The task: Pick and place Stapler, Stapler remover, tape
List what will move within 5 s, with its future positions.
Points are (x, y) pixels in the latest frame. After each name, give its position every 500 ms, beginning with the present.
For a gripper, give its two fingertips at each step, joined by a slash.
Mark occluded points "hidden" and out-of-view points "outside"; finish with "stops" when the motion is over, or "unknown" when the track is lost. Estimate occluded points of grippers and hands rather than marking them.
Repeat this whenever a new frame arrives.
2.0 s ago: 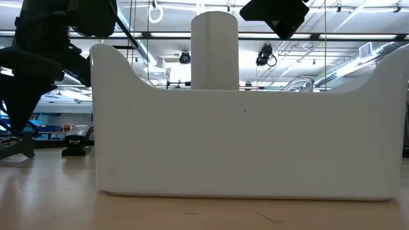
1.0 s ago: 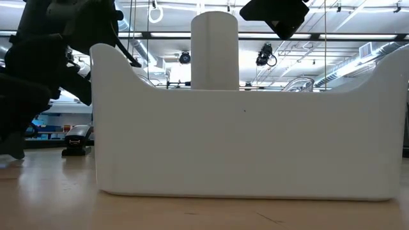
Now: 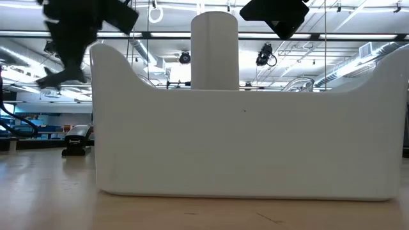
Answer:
dark grey and silver staple remover: (61, 77) (101, 92) (90, 157) (90, 157) (90, 157) (91, 157) (90, 153) (80, 128) (100, 45) (161, 40) (197, 37)
robot's left gripper: (74, 80)/(74, 80) (158, 35)/(158, 35) (84, 56)/(82, 54) (75, 112)/(66, 103) (104, 116)/(100, 105) (109, 146)/(103, 144) (114, 145)/(112, 145) (90, 126)/(84, 124) (125, 24)/(119, 6) (194, 34)/(193, 14) (200, 45)/(201, 7)

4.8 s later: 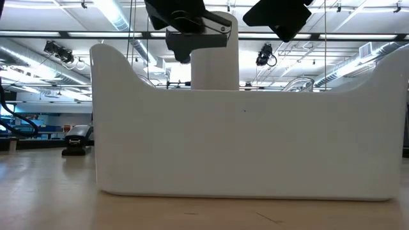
robot's left gripper: (200, 38)/(201, 18) (199, 49)/(195, 5) (169, 58)/(160, 51) (157, 48)/(147, 51) (130, 60)/(123, 64) (121, 76)/(116, 76) (125, 78)/(119, 79) (128, 77)/(122, 78) (129, 76)/(124, 78) (132, 75)/(127, 76) (135, 74)/(129, 74)
robot's right gripper: outside/(250, 23) outside/(251, 25) (309, 55)/(307, 63) (363, 111)/(364, 111) (353, 116)/(354, 116) (348, 116)/(351, 116) (356, 147)/(359, 149) (354, 155)/(354, 156) (334, 137)/(334, 138) (314, 75)/(314, 76) (292, 3)/(292, 6)

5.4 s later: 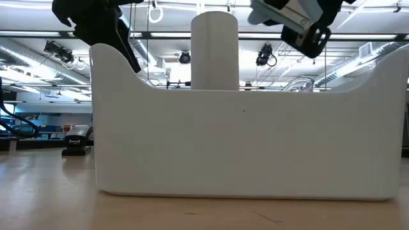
green tape roll: hidden hidden hidden hidden hidden hidden hidden hidden hidden (301, 19) (248, 58)
robot's right gripper: (269, 11)/(268, 15) outside/(259, 37) (323, 5)/(311, 43) outside outside outside outside outside outside (295, 42)/(296, 45) (232, 77)/(234, 79)

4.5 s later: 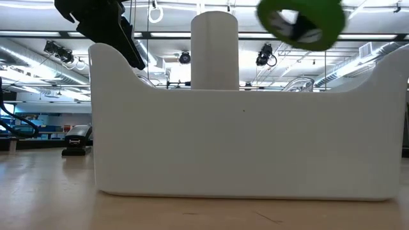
green tape roll: (301, 19) (248, 58) (211, 86) hidden hidden hidden hidden hidden hidden hidden hidden
robot's left gripper: (144, 67)/(139, 65) (144, 67)/(139, 65) (145, 67)/(139, 65) (146, 66)/(140, 64) (146, 66)/(140, 64) (80, 87)/(36, 62) (43, 74)/outside outside outside outside outside
robot's right gripper: (295, 42)/(296, 45) (232, 77)/(234, 79) (218, 107)/(219, 108) (209, 109)/(211, 111) (197, 99)/(205, 105) (193, 63)/(200, 74) (193, 59)/(200, 72) stops

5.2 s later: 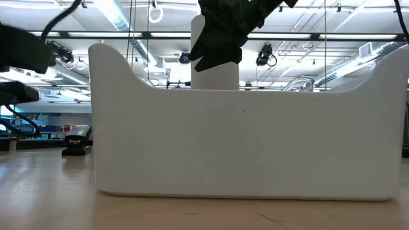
pink tape roll: hidden (20, 50) (137, 32) (185, 65) (197, 95) hidden hidden hidden hidden hidden hidden
robot's left gripper: outside (32, 74)/(20, 72) (157, 47)/(154, 46) (195, 77)/(194, 76) (202, 110)/(201, 109) (204, 111)/(203, 111) (159, 78)/(150, 75) (100, 77)/(104, 80) (60, 100)/(74, 107) (67, 118)/(88, 121) (72, 122)/(95, 124)
robot's right gripper: (191, 59)/(197, 70) (208, 58)/(212, 69) (223, 55)/(227, 66) (237, 55)/(239, 66) (243, 62)/(244, 71) (242, 63)/(244, 72) (241, 63)/(243, 71) (236, 60)/(239, 69) (237, 60)/(239, 69) (241, 55)/(241, 66) (246, 49)/(243, 61)

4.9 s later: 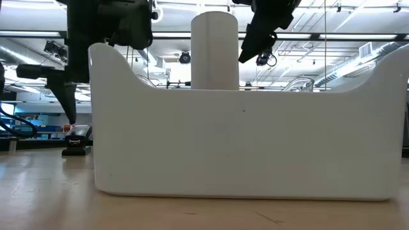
black stapler: (77, 141) (77, 141) (78, 140) (89, 125) (106, 93) (149, 72) (180, 75) (198, 73) hidden hidden hidden
robot's left gripper: (75, 123)/(98, 125) (68, 129)/(91, 131) (68, 139)/(90, 143) (79, 144)/(90, 148) (85, 115)/(94, 120) (152, 72)/(156, 74) (181, 79)/(182, 79) (201, 79)/(199, 77) (198, 109)/(196, 107) (196, 127)/(195, 125) (196, 127)/(195, 125)
robot's right gripper: (245, 50)/(242, 62) (249, 47)/(243, 59) (249, 47)/(244, 59) (248, 46)/(243, 58) (249, 47)/(244, 59) (260, 53)/(255, 67) (271, 54)/(267, 71) (267, 48)/(266, 68) (262, 34)/(260, 59) stops

